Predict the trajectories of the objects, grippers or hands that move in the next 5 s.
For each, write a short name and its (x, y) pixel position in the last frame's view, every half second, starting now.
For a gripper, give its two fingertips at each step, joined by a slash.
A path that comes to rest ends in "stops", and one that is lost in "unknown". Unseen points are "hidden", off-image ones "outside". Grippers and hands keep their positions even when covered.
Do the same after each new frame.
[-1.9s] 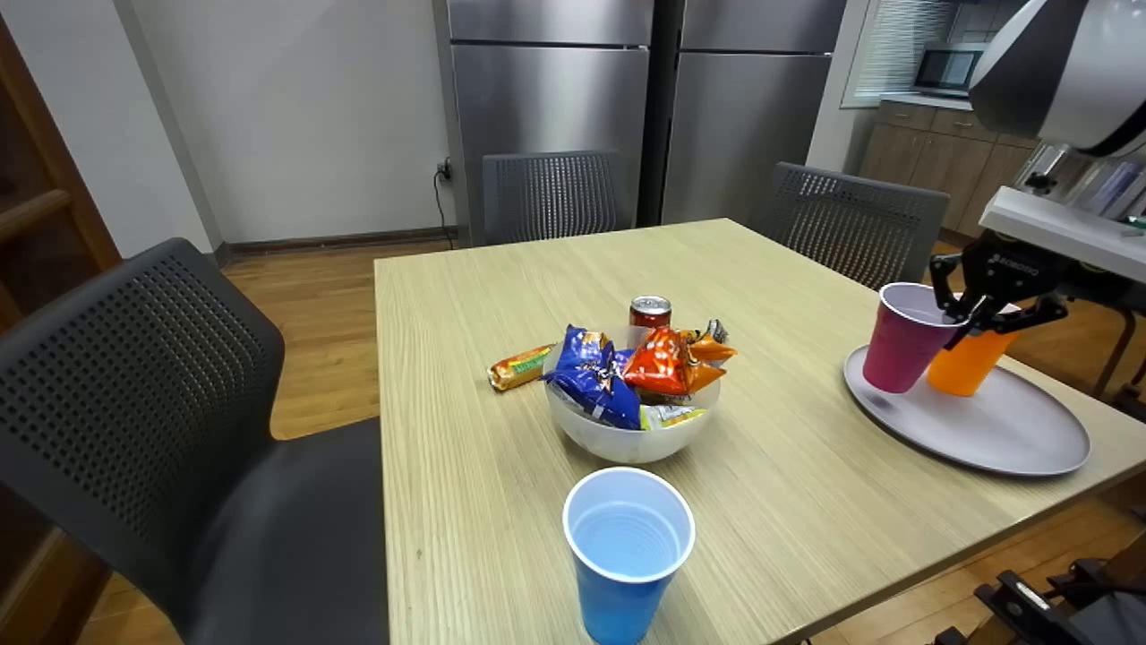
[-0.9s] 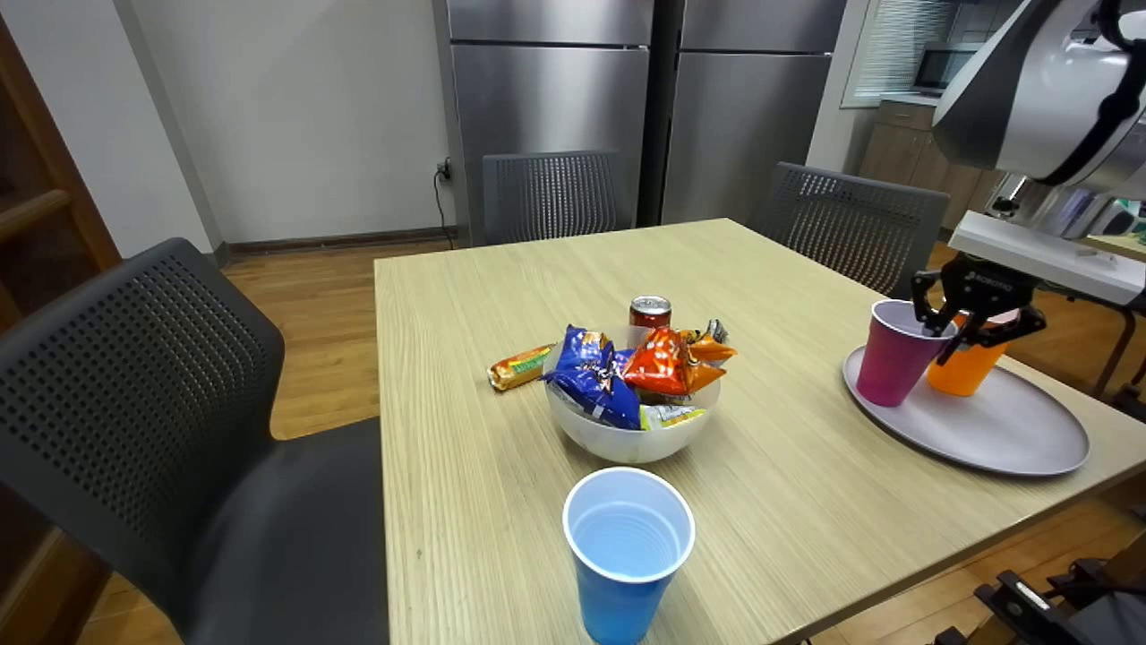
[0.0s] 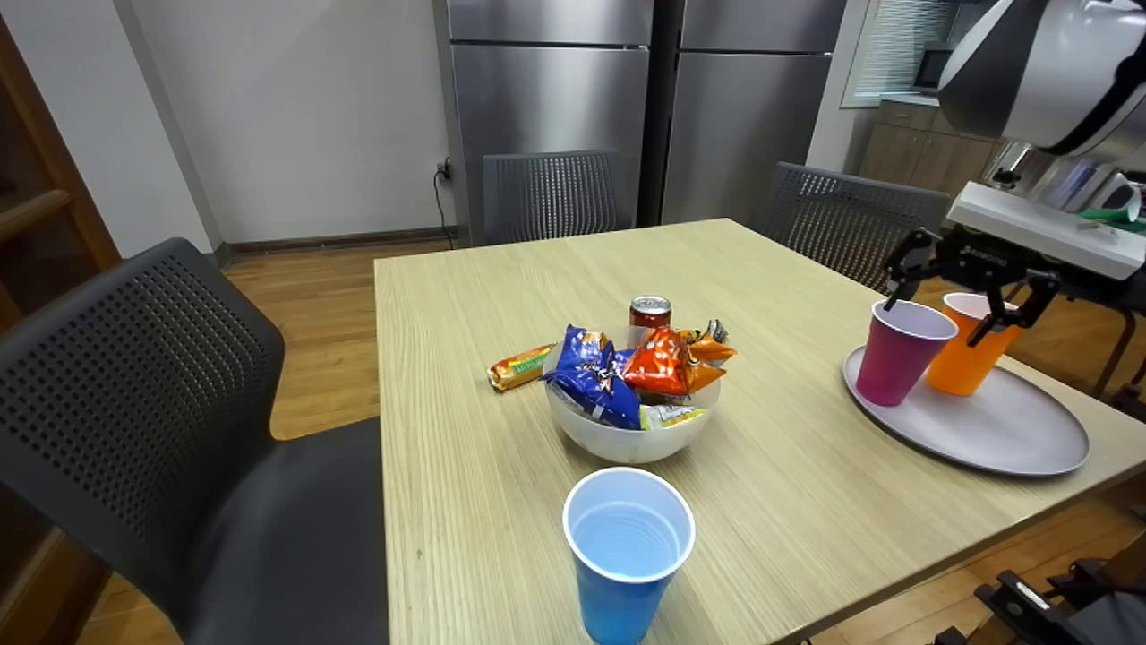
blue plastic cup: (627, 554) (627, 554) (627, 554) (627, 554) (627, 554) (627, 554) (627, 554) (627, 553) (627, 548) (627, 543) (636, 533)
gripper: (968, 342)/(891, 311) (956, 327)/(877, 295) (917, 336)/(834, 310) (868, 352)/(783, 335) (817, 383)/(728, 382) (786, 431)/(693, 451) (779, 466)/(687, 501) (746, 483)/(653, 520) (714, 513)/(649, 538) (683, 532)/(673, 536) (669, 522)/(668, 523)

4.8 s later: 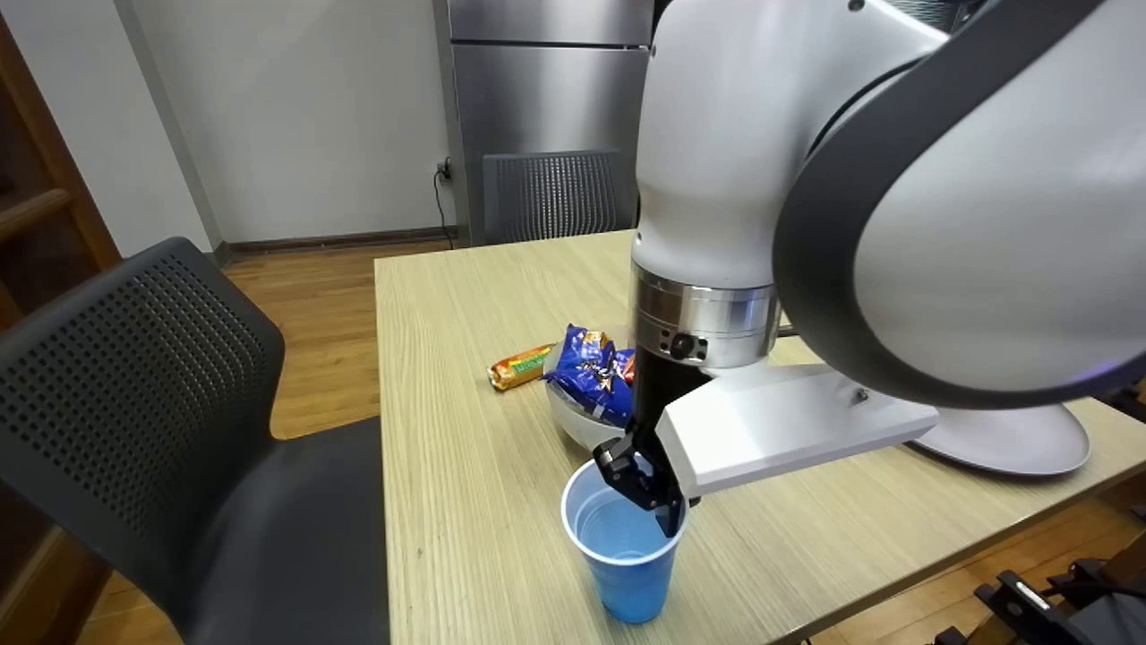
blue plastic cup: (627, 539) (651, 523) (693, 482) (741, 436) (788, 389) (824, 373) (859, 365) (892, 363) (915, 363) (947, 371) (981, 378)
gripper: (669, 526)/(668, 527) (686, 515)/(684, 515) (748, 489)/(746, 489) (783, 433)/(782, 433) (823, 392)/(821, 392) (859, 376)/(857, 376) (895, 370)/(893, 370) (926, 368)/(924, 368) (953, 368)/(951, 368) (985, 375)/(983, 375) (1022, 382)/(1020, 381)

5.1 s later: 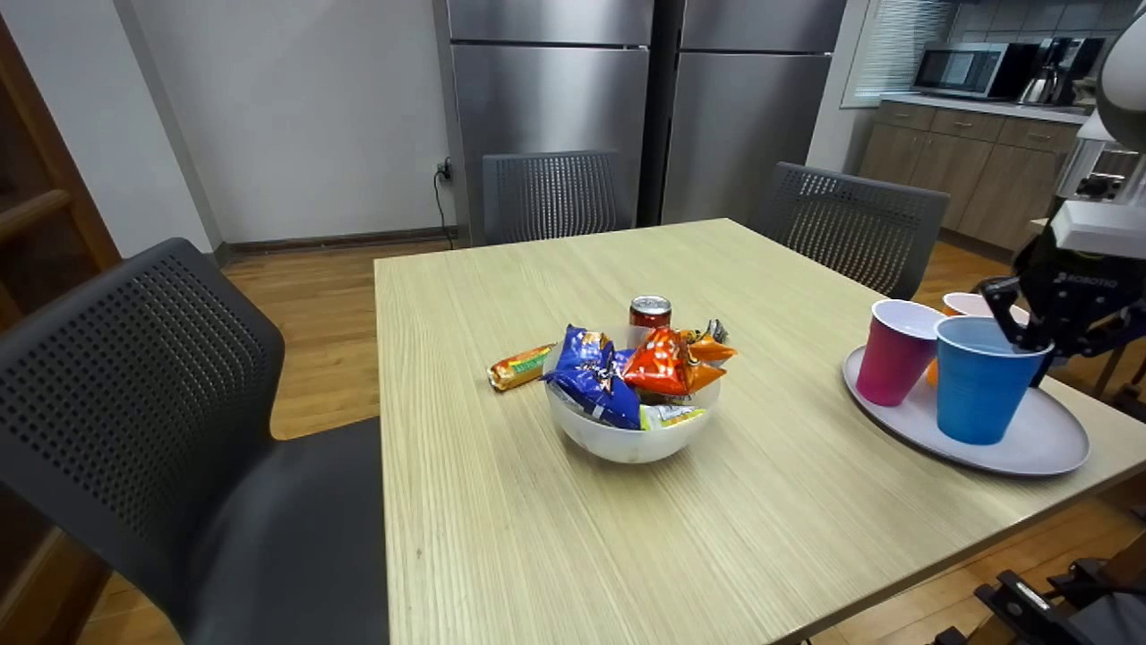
blue plastic cup: (985, 378) (1027, 381) (1045, 380) (1057, 382) (1061, 391) (1056, 390) (1047, 391) (1042, 394) (1046, 396) (1042, 406) (1042, 407)
gripper: (1027, 382)/(1025, 382) (1069, 386)/(1067, 386) (1105, 390)/(1103, 390) (1101, 392)/(1098, 391) (1105, 407)/(1102, 406) (1100, 408)/(1098, 408) (1087, 411)/(1085, 410) (1086, 416)/(1084, 414) (1089, 419)/(1087, 418) (1114, 435)/(1071, 410) outside/(1056, 390)

